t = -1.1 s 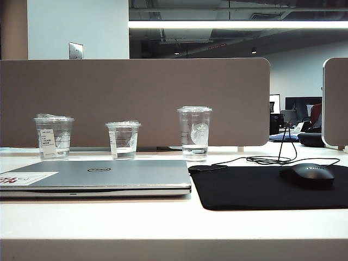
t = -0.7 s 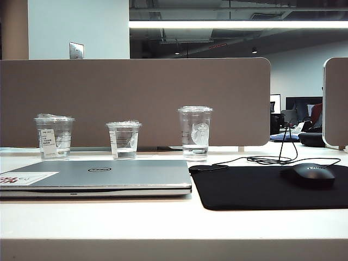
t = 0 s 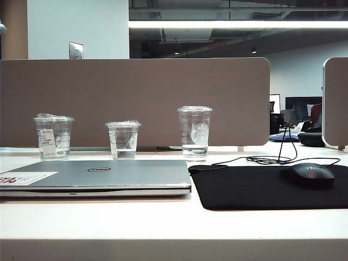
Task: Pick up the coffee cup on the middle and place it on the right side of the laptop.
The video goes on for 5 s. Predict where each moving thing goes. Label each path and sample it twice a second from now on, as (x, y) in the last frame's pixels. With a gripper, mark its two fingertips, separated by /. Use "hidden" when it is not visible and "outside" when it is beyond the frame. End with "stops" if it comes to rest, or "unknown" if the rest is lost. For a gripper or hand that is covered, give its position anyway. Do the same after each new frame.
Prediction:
small clear plastic lidded cup: (123, 140) (123, 140) (123, 140) (123, 140) (123, 140) (126, 139) (145, 140) (155, 140) stops
robot's left gripper: (4, 32)/(6, 32) (57, 58)/(59, 58) (67, 83)/(90, 81) (93, 122)/(121, 122) (105, 135)/(132, 136) (108, 141)/(135, 142) (114, 137)/(130, 138) (117, 131)/(123, 132) (83, 75)/(84, 74) (15, 65)/(17, 65) outside
robot's right gripper: outside outside (238, 45)/(238, 45) (222, 66)/(222, 66) (224, 69)/(224, 69) (224, 84)/(224, 84) (224, 86)/(224, 86) (224, 84)/(224, 84) (244, 60)/(244, 60) (271, 67)/(271, 67) (298, 93)/(298, 93)

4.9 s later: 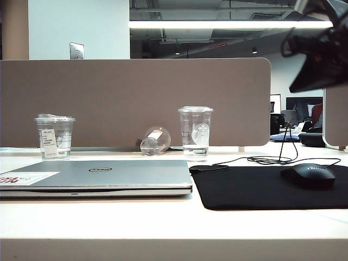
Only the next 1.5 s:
robot's right gripper: (294, 93)/(294, 93) (324, 91)/(324, 91) stops

